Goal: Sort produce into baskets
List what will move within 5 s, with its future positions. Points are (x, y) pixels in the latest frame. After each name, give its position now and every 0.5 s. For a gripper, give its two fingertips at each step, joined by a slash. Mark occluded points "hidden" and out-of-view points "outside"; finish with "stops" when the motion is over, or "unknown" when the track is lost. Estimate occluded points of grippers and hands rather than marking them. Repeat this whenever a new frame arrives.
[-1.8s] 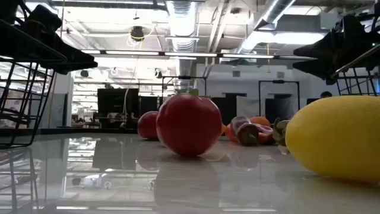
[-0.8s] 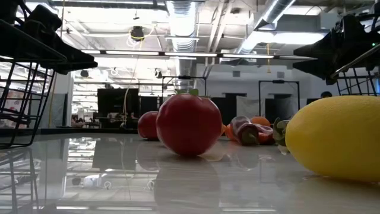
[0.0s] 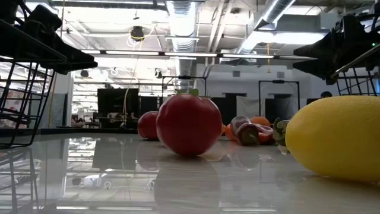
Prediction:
robot's left gripper: (97, 66)/(93, 62) (97, 66)/(93, 62) (97, 66)/(93, 62) (96, 67)/(94, 56) (96, 69)/(97, 58) (97, 66)/(98, 54) (107, 53)/(111, 41) (137, 55)/(143, 47) (184, 77)/(189, 73) (197, 101)/(204, 100) (192, 120)/(202, 120)
robot's right gripper: (293, 55)/(293, 68) (293, 55)/(293, 68) (293, 55)/(293, 68) (293, 55)/(293, 68) (293, 55)/(293, 67) (294, 50)/(292, 66) (294, 46)/(291, 62) (286, 50)/(286, 64) (280, 67)/(280, 79) (276, 64)/(275, 76) (277, 65)/(275, 77)

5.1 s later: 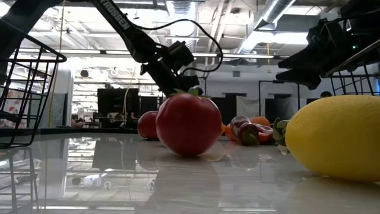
robot's left gripper: (192, 122)/(202, 122) (190, 133)/(199, 135) (191, 133)/(197, 135) (193, 101)/(198, 100) (145, 17)/outside outside outside (43, 56)/(34, 42) (133, 69)/(133, 72) (179, 80)/(191, 75) (208, 112)/(218, 114)
robot's right gripper: (277, 66)/(275, 78) (277, 66)/(275, 78) (277, 66)/(275, 78) (277, 66)/(276, 78) (277, 66)/(276, 78) (277, 67)/(276, 79) (278, 73)/(277, 85) (278, 73)/(277, 84) (272, 61)/(273, 72) (267, 48)/(265, 61) (261, 58)/(259, 68)

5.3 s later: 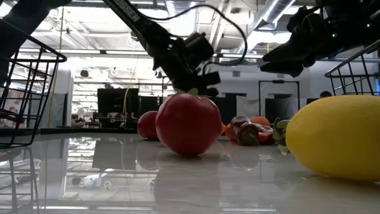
yellow-orange vegetable: (212, 129) (212, 129) (202, 81) (186, 26) hidden hidden hidden hidden hidden hidden hidden
robot's left gripper: (210, 125)/(219, 128) (206, 132)/(211, 134) (208, 95)/(211, 92) outside outside outside outside outside (35, 57)/(25, 49) (125, 65)/(128, 56) (154, 100)/(158, 103)
robot's right gripper: (261, 60)/(260, 70) (261, 60)/(260, 70) (264, 53)/(262, 63) (268, 48)/(265, 60) (267, 44)/(264, 56) stops

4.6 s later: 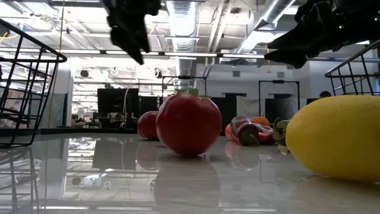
red tomato: (153, 125) (153, 125) (153, 125) (153, 125) (153, 125) (153, 125) (158, 125) (156, 125) (153, 125) (152, 114) (135, 67)
robot's left gripper: (144, 65)/(149, 55) (153, 104)/(156, 108) (146, 94)/(150, 96) (133, 106)/(136, 108) (135, 130)/(136, 136) (147, 130)/(150, 132) (159, 124)/(162, 124) (161, 123)/(166, 125) (156, 130)/(159, 132) (155, 124)/(158, 126) (153, 80)/(153, 65)
robot's right gripper: (266, 47)/(264, 58) (266, 49)/(264, 59) (233, 62)/(234, 70) (189, 95)/(191, 98) (178, 126)/(180, 128) (172, 123)/(174, 125) (171, 123)/(173, 125) (171, 122)/(172, 124) (176, 121)/(177, 123) (184, 103)/(185, 107) (198, 96)/(198, 100)

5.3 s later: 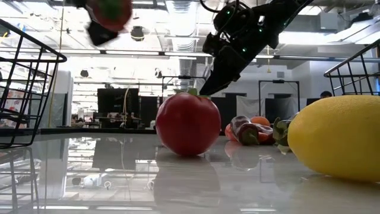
red tomato: (110, 10) (0, 16) hidden hidden hidden hidden hidden hidden hidden hidden hidden
robot's left gripper: (122, 27)/outside outside outside outside (129, 38)/(127, 5) (174, 93)/(161, 89) (186, 120)/(166, 121) (186, 126)/(171, 130) (182, 134)/(171, 137) (155, 50)/(147, 35) outside
robot's right gripper: (200, 93)/(200, 97) (200, 95)/(201, 98) (193, 87)/(195, 91) (195, 83)/(197, 87) (221, 85)/(221, 88) (241, 84)/(242, 88) (242, 84)/(243, 87) (241, 82)/(242, 86) stops

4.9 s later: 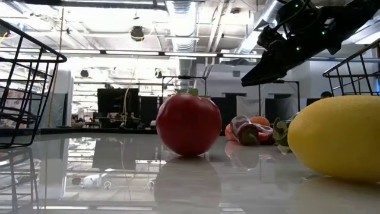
large red tomato: (189, 124) (189, 124) (189, 124) (189, 124) (189, 124) (165, 124) (124, 123) (111, 123) (143, 124) (202, 125) (205, 126)
robot's left gripper: outside outside outside (137, 66)/(135, 46) (191, 83)/(181, 70) (201, 118)/(188, 117) (178, 106)/(172, 118) (121, 70)/(117, 68) (94, 95)/(96, 90) (114, 108)/(115, 106) (128, 98)/(130, 97)
robot's right gripper: (241, 81)/(242, 85) (239, 79)/(241, 83) (241, 80)/(242, 86) (249, 67)/(242, 77) (241, 66)/(235, 73) (243, 70)/(240, 76) (242, 69)/(239, 75) (239, 65)/(236, 71) (202, 77)/(201, 83) (182, 100)/(183, 104) (189, 78)/(189, 84)

